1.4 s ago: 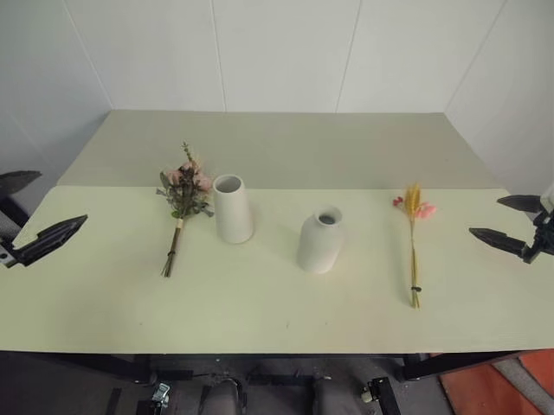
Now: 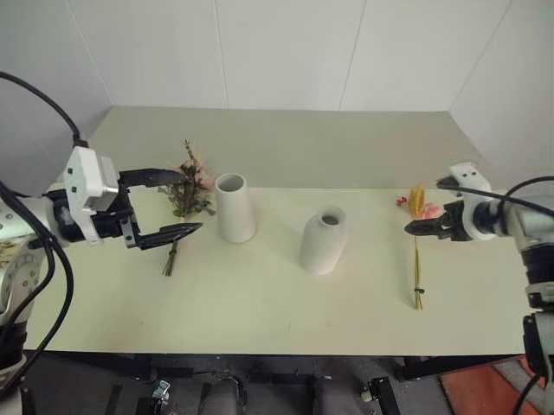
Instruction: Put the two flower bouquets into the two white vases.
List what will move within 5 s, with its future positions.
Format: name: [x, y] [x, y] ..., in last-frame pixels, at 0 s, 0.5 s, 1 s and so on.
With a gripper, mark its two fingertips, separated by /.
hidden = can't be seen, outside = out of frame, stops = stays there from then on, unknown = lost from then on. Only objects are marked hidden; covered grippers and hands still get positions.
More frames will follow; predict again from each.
wheat bouquet with pink flowers: [416, 233] [422, 200] [428, 159] [446, 87] [424, 90] [403, 93] [386, 113] [388, 157] [390, 175] stops
pink rose bouquet with leaves: [186, 200] [186, 200] [186, 200] [186, 200] [186, 200] [186, 200] [186, 200] [186, 200] [187, 199] [193, 198] [191, 181]
left gripper: [185, 177]/[203, 224] [177, 177]/[196, 225] [164, 180]/[186, 227] [145, 184]/[170, 229] [137, 187]/[163, 231] [129, 190]/[156, 233] [121, 189]/[152, 229] [109, 181]/[150, 203] [135, 205]/[167, 212] [172, 209]/[197, 218] [185, 200]/[196, 201]
right gripper: [408, 226]/[404, 230] [415, 207]/[411, 211] [425, 179]/[422, 182] [434, 123]/[428, 127] [407, 130]/[401, 133] [379, 137]/[373, 139] [365, 158]/[358, 163] [388, 207]/[381, 231] [403, 221]/[398, 254] [402, 222]/[398, 257] [409, 221]/[404, 256]

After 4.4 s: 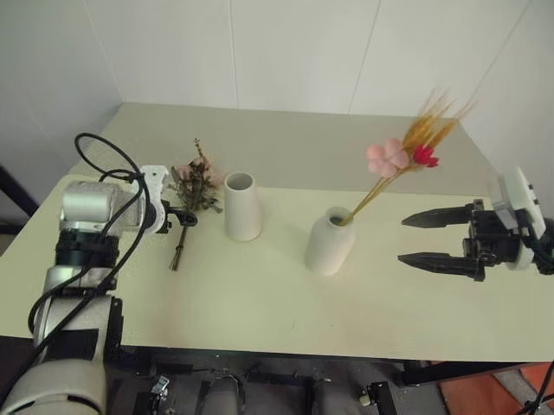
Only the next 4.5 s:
pink rose bouquet with leaves: [192, 198] [198, 196] [161, 118] [160, 71] [192, 61] [222, 78] [231, 110] [221, 128] stops
left gripper: [168, 208]/[196, 220] [190, 212]/[202, 214] [161, 151]/[171, 152] [169, 105]/[178, 104] [204, 89]/[212, 89] [227, 114]/[243, 120] [223, 146]/[244, 163] [181, 160]/[208, 184] [120, 179]/[145, 216] [91, 185]/[117, 227]
right gripper: [401, 222]/[397, 257] [407, 220]/[402, 256] [417, 222]/[412, 257] [424, 226]/[415, 261] [428, 230]/[417, 266] [433, 230]/[420, 267] [431, 227]/[418, 263] [433, 226]/[420, 260] [443, 227]/[430, 260] [451, 224]/[438, 257]

